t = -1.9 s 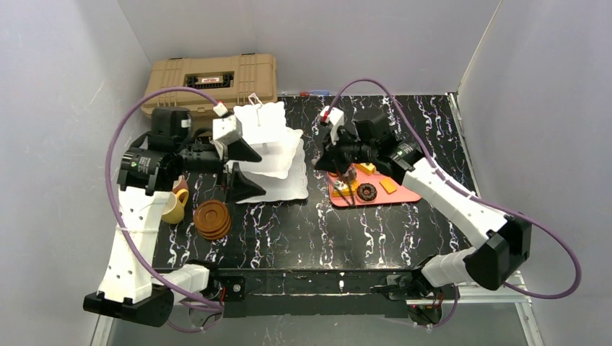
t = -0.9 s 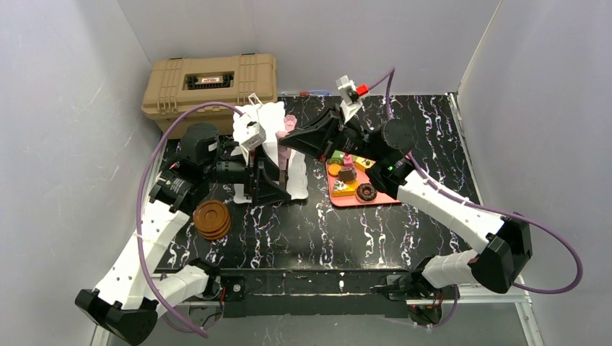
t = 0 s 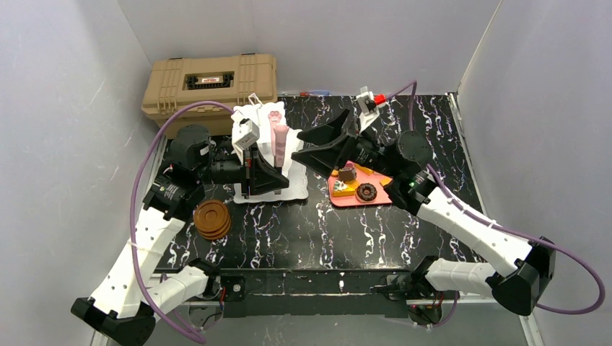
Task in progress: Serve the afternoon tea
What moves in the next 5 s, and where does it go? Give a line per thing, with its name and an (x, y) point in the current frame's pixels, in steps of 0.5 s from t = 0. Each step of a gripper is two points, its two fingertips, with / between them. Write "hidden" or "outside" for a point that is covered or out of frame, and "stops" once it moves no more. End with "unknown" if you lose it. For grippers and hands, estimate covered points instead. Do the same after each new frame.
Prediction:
pink-tipped tongs: (278, 152) (276, 149) (275, 148) (273, 146) (299, 155) (330, 177) (347, 207) (325, 200) (300, 195) (293, 202) (292, 206)
robot's left gripper: (290, 182)/(290, 183) (290, 181)/(290, 182) (290, 181)/(290, 182) (288, 174)/(290, 189) (276, 162)/(285, 192) (266, 149)/(282, 173) (243, 135)/(264, 146) (262, 159)/(265, 200) (287, 167)/(275, 188) (291, 169)/(281, 181) (283, 173)/(282, 174)
robot's right gripper: (292, 153)/(297, 134) (276, 159)/(276, 145) (272, 159)/(270, 146) (265, 152)/(266, 143) (284, 149)/(292, 141) (326, 187)/(340, 181) (343, 208)/(356, 203) (314, 200)/(324, 195) (294, 200)/(300, 197) (283, 199)/(289, 196) (280, 196)/(287, 193)

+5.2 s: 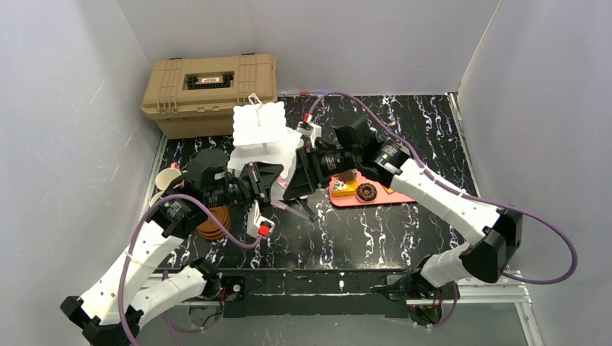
pink-tipped tongs: (292, 201) (300, 186) (301, 181) (297, 181) (293, 182) (295, 189) (297, 192) (296, 191) (299, 188) stops
robot's left gripper: (283, 168)/(282, 170) (294, 156)/(294, 157) (292, 148)/(291, 148) (292, 154)/(291, 154) (293, 155)/(291, 158) (290, 155)/(285, 162) (294, 156)/(288, 162) (293, 156)/(292, 157) (296, 151)/(295, 151) stops
robot's right gripper: (282, 197)/(292, 193) (292, 199)/(304, 200) (285, 179)/(290, 185) (282, 171)/(287, 177) (286, 169)/(288, 174) (288, 170)/(291, 175) (284, 180)/(288, 185) (282, 180)/(288, 186) (286, 182)/(294, 187) (304, 162)/(310, 171) (290, 175)/(293, 185)

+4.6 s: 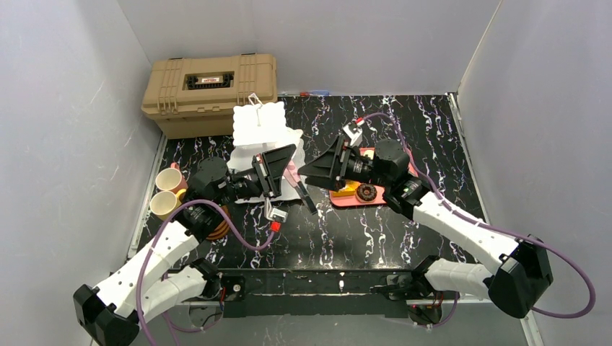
pink-tipped tongs: (299, 186) (302, 185) (301, 182) (301, 182) (310, 175) (321, 165) (345, 188) (356, 205) (352, 205) (349, 209) (349, 219)
robot's left gripper: (295, 147)/(295, 147) (297, 146)/(297, 146) (294, 141)/(294, 141) (295, 143)/(294, 143) (296, 143)/(292, 147) (291, 148)/(282, 158) (267, 136)/(267, 160) (250, 152)/(265, 185) (249, 167)/(265, 198) (257, 168)/(269, 201) (257, 166)/(268, 200)
robot's right gripper: (298, 170)/(304, 179) (283, 178)/(287, 188) (282, 171)/(283, 180) (282, 170)/(282, 177) (283, 168)/(283, 175) (307, 160)/(311, 167) (339, 194)/(352, 194) (349, 212)/(364, 210) (346, 211)/(359, 208) (341, 216)/(357, 211) (345, 224)/(364, 220)

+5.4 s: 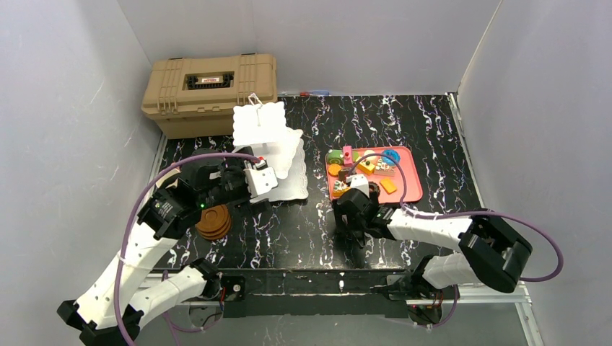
pink-tipped tongs: (350, 222) (345, 225) (342, 227) (346, 225) (354, 210) (348, 201) (343, 201) (326, 202) (327, 202) (312, 181) hidden
robot's left gripper: (257, 164)/(269, 198) (257, 163)/(268, 197) (255, 162)/(267, 195) (254, 160)/(266, 193) (253, 160)/(265, 194) (255, 164)/(264, 199) (264, 172)/(268, 206) (303, 179)/(293, 208) (304, 192)/(302, 200) (301, 178)/(303, 188) (296, 163)/(300, 172)
robot's right gripper: (340, 221)/(364, 216) (338, 220)/(360, 216) (339, 221)/(358, 218) (344, 223)/(356, 220) (348, 214)/(357, 211) (342, 200)/(353, 195) (336, 202)/(347, 197) (324, 211)/(331, 206) (320, 210)/(326, 204) (317, 184)/(333, 178) (346, 142)/(360, 145)

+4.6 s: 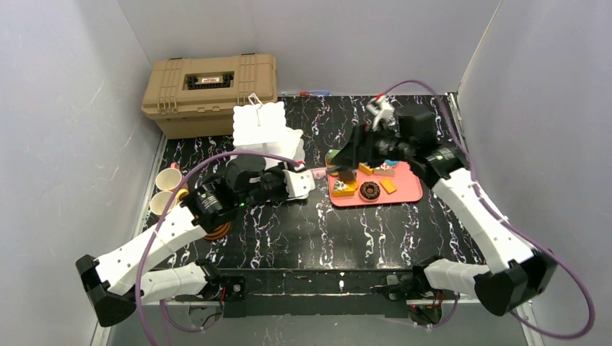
pink-tipped tongs: (315, 173) hidden hidden hidden (320, 131) (317, 133) (316, 134) (312, 134) (314, 141) stops
robot's left gripper: (299, 172)/(302, 182) (297, 162)/(301, 171) (316, 136)/(321, 146) (320, 128)/(325, 138) (319, 126)/(325, 137) (310, 131)/(315, 142) (302, 131)/(316, 163) (298, 130)/(310, 157) (297, 142)/(305, 165) (295, 144)/(298, 152) (294, 144)/(297, 151)
robot's right gripper: (330, 162)/(347, 159) (344, 150)/(357, 155) (326, 156)/(324, 165) (327, 133)/(314, 141) (316, 116)/(299, 125) (312, 119)/(300, 125) (315, 119)/(312, 120) (300, 136)/(304, 133) (299, 143)/(304, 138) (298, 149)/(306, 144) (296, 151)/(304, 146)

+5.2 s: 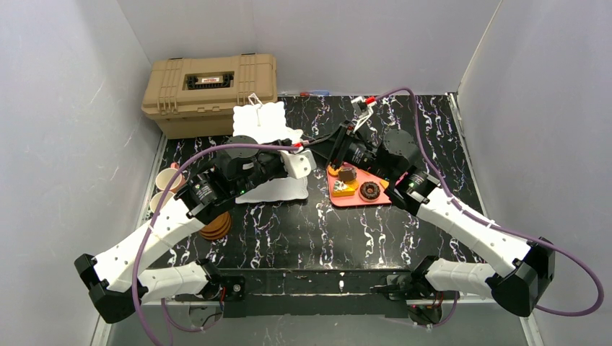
pink-tipped tongs: (311, 144) (315, 152) (332, 161) (350, 178) (352, 182) (353, 184) (352, 185) (353, 185) (353, 183) (331, 177) (314, 173)
yellow cake slice: (344, 189) (344, 189) (344, 189) (344, 189) (344, 189) (344, 189) (344, 189) (343, 189) (342, 188) (319, 182) (301, 177)
robot's left gripper: (293, 144)/(296, 151) (294, 136)/(306, 172) (276, 136)/(294, 171) (254, 123)/(279, 147) (240, 125)/(268, 144) (230, 125)/(259, 141) (228, 124)/(258, 140) stops
robot's right gripper: (295, 149)/(301, 146) (300, 154)/(307, 151) (326, 159)/(340, 155) (343, 170)/(357, 166) (345, 179)/(361, 174) (344, 179)/(359, 174) (341, 180)/(355, 174) (343, 182)/(352, 178) (346, 180)/(352, 177) (317, 169)/(323, 165) (301, 169)/(307, 166)

